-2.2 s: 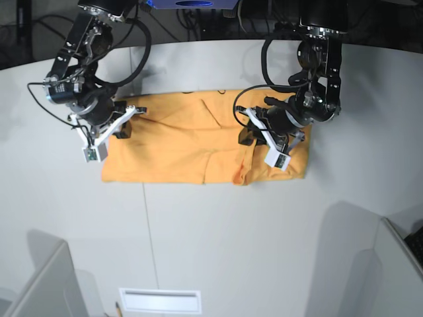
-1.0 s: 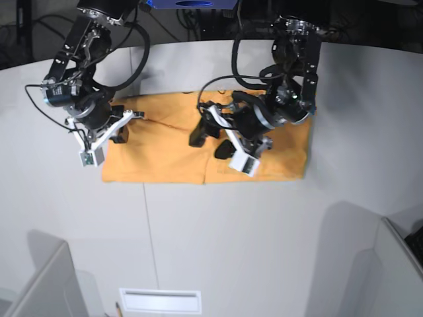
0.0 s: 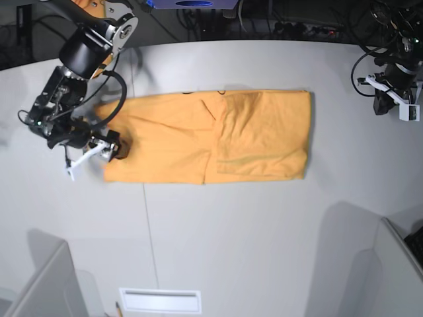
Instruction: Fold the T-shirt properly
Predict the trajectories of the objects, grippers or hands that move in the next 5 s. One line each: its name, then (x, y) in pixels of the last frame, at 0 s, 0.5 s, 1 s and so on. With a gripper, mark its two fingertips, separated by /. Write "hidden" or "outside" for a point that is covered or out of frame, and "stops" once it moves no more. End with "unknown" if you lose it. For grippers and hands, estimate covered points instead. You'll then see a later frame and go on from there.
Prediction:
orange T-shirt: (208, 137) (209, 136) (210, 136) (227, 141) (242, 140) (254, 137) stops
robot's left gripper: (375, 113)/(375, 113) (360, 116)/(360, 116) (329, 120)/(329, 120) (303, 124)/(303, 124) (302, 124)/(302, 124) (301, 117)/(301, 117) (301, 114)/(301, 114) (332, 112)/(332, 112) (353, 111)/(353, 111) (353, 112)/(353, 112) (389, 104)/(389, 104)
robot's right gripper: (123, 156)/(102, 146) (146, 150)/(129, 145) (139, 147)/(137, 146) (167, 171)/(165, 171) (209, 160)/(207, 161) (243, 161)/(241, 161) (257, 149)/(255, 149) (273, 150)/(249, 151) (282, 159)/(257, 163) (329, 149)/(307, 160) (284, 165)/(284, 165)

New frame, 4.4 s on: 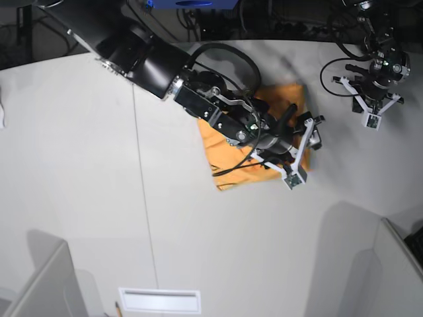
robot's left gripper: (353, 111)/(353, 111) (383, 110)/(383, 110) (388, 103)/(388, 103) (388, 102)/(388, 102) (386, 99)/(386, 99) (386, 101)/(386, 101) (388, 106)/(388, 106) (389, 104)/(389, 104) (388, 100)/(388, 100) stops
robot's right gripper: (317, 150)/(295, 160) (303, 173)/(289, 177) (260, 124)/(258, 125) (281, 105)/(253, 119) (267, 125)/(260, 128) (298, 125)/(298, 126) (316, 102)/(312, 106) (308, 134)/(287, 148) (300, 145)/(280, 159) (297, 152)/(296, 153) (303, 181)/(302, 182)

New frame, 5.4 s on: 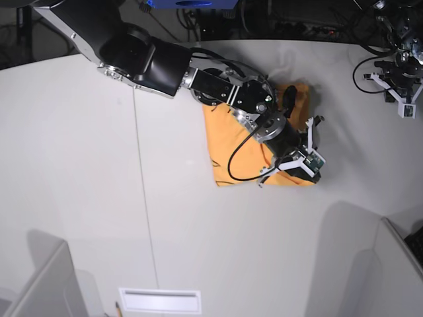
orange T-shirt: (259, 137) (259, 135) (258, 134) (258, 134) (258, 134) (258, 134) (256, 133) (253, 132) (236, 127) (211, 115) (189, 100)
robot's left gripper: (386, 101)/(386, 101) (382, 105)/(382, 105) (366, 115)/(366, 115) (337, 126)/(306, 121) (307, 136)/(280, 134) (319, 134)/(299, 135) (296, 144)/(279, 150) (297, 136)/(288, 137) (269, 139)/(267, 138) (229, 146)/(227, 143) (202, 134)/(202, 131)
robot's right gripper: (317, 183)/(316, 184) (332, 166)/(320, 180) (281, 166)/(281, 166) (198, 166)/(198, 166) (191, 140)/(191, 140) (192, 137)/(192, 137) (193, 134)/(193, 134) (192, 137)/(192, 137) (144, 143)/(144, 143) (88, 117)/(88, 117) (79, 93)/(79, 93)

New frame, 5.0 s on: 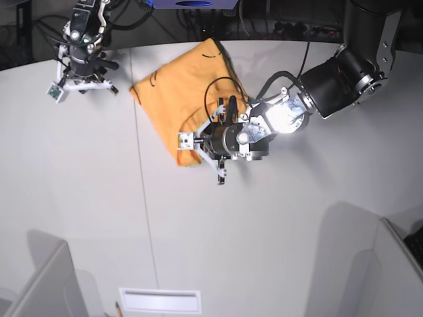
orange T-shirt: (189, 100) (188, 101) (190, 108) (188, 117) (185, 118) stops
robot's left gripper: (202, 134)/(202, 131) (192, 137)/(192, 135) (192, 147)/(193, 144) (179, 150)/(180, 148) (175, 157)/(175, 154) (154, 209)/(153, 168) (234, 201)/(234, 201) (315, 66)/(314, 66) outside outside (266, 1)/(266, 1)
robot's right gripper: (79, 93)/(79, 93) (82, 87)/(82, 87) (86, 90)/(86, 90) (122, 93)/(122, 93) (127, 94)/(127, 94) (128, 94)/(128, 94) (101, 86)/(101, 86) (105, 41)/(105, 41) outside outside outside

